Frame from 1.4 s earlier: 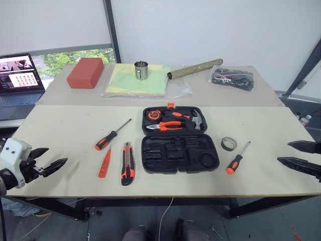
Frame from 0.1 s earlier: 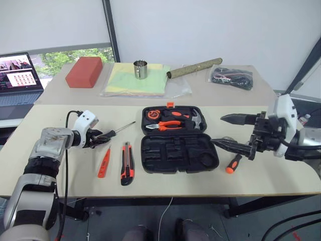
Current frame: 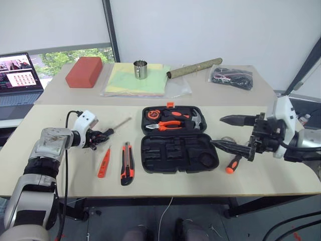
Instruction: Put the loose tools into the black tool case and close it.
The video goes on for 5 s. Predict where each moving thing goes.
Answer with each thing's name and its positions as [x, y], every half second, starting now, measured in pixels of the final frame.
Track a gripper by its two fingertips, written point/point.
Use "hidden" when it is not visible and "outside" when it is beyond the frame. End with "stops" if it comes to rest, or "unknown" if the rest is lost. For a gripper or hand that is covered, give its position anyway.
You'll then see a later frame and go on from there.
black and orange screwdriver: [109, 133] [132, 134] [156, 136] [170, 140] [171, 141] [172, 141] [170, 140] stops
black and orange screwdriver: [238, 159] [238, 159] [239, 160] [239, 160] [240, 160] [241, 160] [239, 159] [236, 157] [242, 150] [255, 138] [209, 139]
left gripper: [106, 134]/[109, 138] [127, 135]/[129, 138] [149, 135]/[149, 139] [164, 137]/[163, 141] [169, 133]/[170, 139] [169, 132]/[168, 136] [168, 114]/[169, 124] [170, 124]/[170, 144] [170, 124]/[171, 145] [166, 126]/[165, 147] [155, 129]/[154, 150]
right gripper: [220, 119]/[210, 142] [222, 126]/[210, 147] [224, 132]/[211, 152] [226, 136]/[212, 155] [226, 136]/[213, 155] [234, 140]/[218, 156] [262, 153]/[239, 157] [247, 156]/[232, 159] [246, 159]/[236, 159] [260, 147]/[253, 149] [218, 140]/[215, 145]

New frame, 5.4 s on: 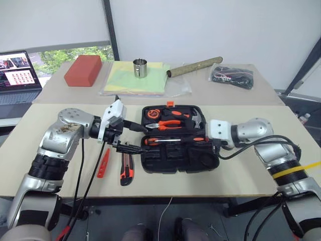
orange voltage tester pen: [104, 163] [104, 162] [103, 162] [102, 162] [101, 163] [103, 162] [104, 162] [99, 161] [106, 140] [140, 139] [162, 149]
left gripper: [148, 131]/[148, 151] [148, 130]/[148, 150] [148, 129]/[149, 149] [148, 129]/[149, 148] [144, 128]/[148, 147] [100, 142]/[111, 155] [87, 153]/[103, 160] [98, 155]/[107, 158] [109, 135]/[112, 138] [143, 135]/[143, 139] [165, 146]/[163, 150]
right gripper: [193, 136]/[192, 143] [189, 136]/[187, 143] [184, 135]/[183, 143] [181, 137]/[179, 143] [178, 139]/[177, 143] [180, 132]/[177, 147] [183, 130]/[177, 152] [185, 133]/[177, 155] [190, 140]/[183, 164] [200, 146]/[192, 168] [206, 146]/[195, 167]

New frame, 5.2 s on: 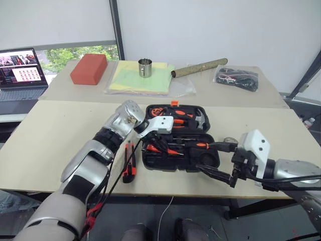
left gripper: [168, 148]/[166, 152] [170, 144]/[168, 148] [167, 136]/[166, 141] [170, 144]/[169, 147] [167, 145]/[166, 147] [169, 142]/[168, 145] stops

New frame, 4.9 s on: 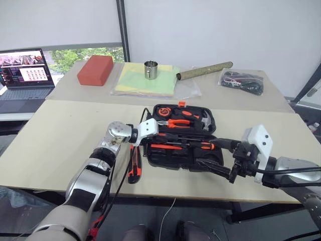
black and orange screwdriver: [176, 138] [176, 138] [176, 138] [176, 138] [176, 138] [174, 137] [168, 137] [171, 138] stops
black and orange screwdriver: [191, 145] [191, 145] [191, 145] [191, 145] [191, 145] [189, 144] [183, 144] stops
orange voltage tester pen: [168, 147] [168, 147] [168, 147] [168, 147] [168, 147] [167, 147] [161, 147] [164, 147] stops
orange and black utility knife: [135, 162] [134, 163] [134, 163] [134, 163] [134, 163] [133, 163] [128, 165] [130, 164] [130, 163] [129, 161] [119, 136]
roll of black tape: [234, 146] [234, 146] [234, 146] [234, 146] [234, 146] [233, 146] [227, 145] hidden hidden hidden [232, 146]
black tool case: [185, 138] [185, 138] [185, 138] [185, 138] [185, 138] [183, 138] [177, 137] [179, 138] stops
left gripper: [169, 139]/[168, 142] [165, 149]/[164, 152] [166, 142]/[165, 144] [170, 142]/[169, 144] [169, 145]/[168, 147] [162, 139]/[163, 143] [133, 126]/[142, 136] [124, 157]/[133, 158] [128, 156]/[135, 158] [133, 155]/[137, 157] [122, 131]/[124, 136]
right gripper: [209, 142]/[196, 160] [209, 144]/[196, 162] [209, 145]/[196, 163] [210, 144]/[197, 162] [210, 144]/[196, 162] [208, 142]/[195, 161] [201, 136]/[190, 156] [190, 141]/[182, 164] [191, 141]/[183, 164] [192, 141]/[183, 165] [195, 148]/[188, 171]

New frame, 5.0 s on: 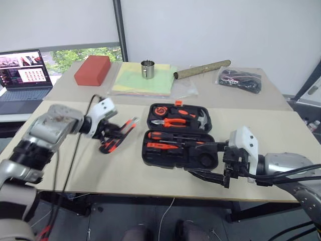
orange and black utility knife: [119, 136] [169, 155] [173, 156] [174, 156] [174, 156] [171, 156] stops
left gripper: [122, 131]/[124, 136] [172, 144]/[169, 151] [174, 149]/[172, 154] [184, 132]/[185, 147] [175, 153]/[173, 156] [173, 148]/[171, 153] [171, 148]/[169, 153] [170, 147]/[167, 153] [171, 150]/[169, 154] [172, 150]/[170, 153] [171, 134]/[168, 149]
right gripper: [195, 148]/[188, 171] [204, 149]/[193, 171] [208, 150]/[195, 171] [209, 146]/[195, 166] [209, 147]/[195, 167] [210, 147]/[195, 167] [210, 147]/[195, 167] [210, 148]/[196, 168] [210, 148]/[196, 168] [210, 149]/[196, 169] [232, 142]/[216, 157]

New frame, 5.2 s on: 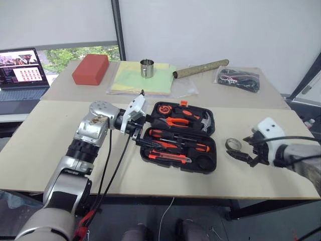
black and orange screwdriver: [173, 136] [172, 136] [172, 136] [172, 136] [172, 136] [172, 143] [173, 149] [172, 149] [173, 150] [172, 147] [176, 137]
black and orange screwdriver: [187, 145] [186, 145] [186, 145] [186, 145] [186, 145] [188, 151] [190, 156] [189, 156] [190, 157] [189, 153] [193, 142]
orange voltage tester pen: [164, 144] [163, 144] [163, 144] [163, 144] [163, 145] [165, 152] [167, 160] [166, 160] [166, 162] [166, 158] [171, 147]
orange and black utility knife: [168, 157] [167, 157] [167, 157] [167, 157] [167, 157] [170, 165] [174, 173] [173, 173] [174, 175] [172, 171] [178, 159]
roll of black tape: [233, 145] [232, 144] [223, 150] [211, 157] [204, 163] [209, 168] [214, 173] [213, 173] [214, 174] [213, 170] [216, 157]
black tool case: [180, 138] [179, 138] [179, 138] [179, 138] [179, 138] [181, 144] [184, 149] [183, 149] [184, 150] [183, 145] [188, 128]
left gripper: [170, 127]/[166, 148] [168, 135]/[163, 157] [167, 135]/[162, 156] [165, 134]/[160, 155] [145, 130]/[147, 142] [144, 143]/[145, 150] [143, 156]/[143, 159] [137, 136]/[140, 143] [160, 129]/[153, 130] [148, 121]/[148, 123] [151, 107]/[150, 110]
right gripper: [243, 139]/[226, 151] [229, 144]/[221, 152] [221, 147]/[213, 156] [211, 152]/[202, 164] [224, 141]/[218, 146] [225, 153]/[221, 158] [225, 165]/[224, 169] [230, 147]/[223, 153] [202, 128]/[204, 130] [211, 122]/[212, 126] [217, 109]/[220, 118]

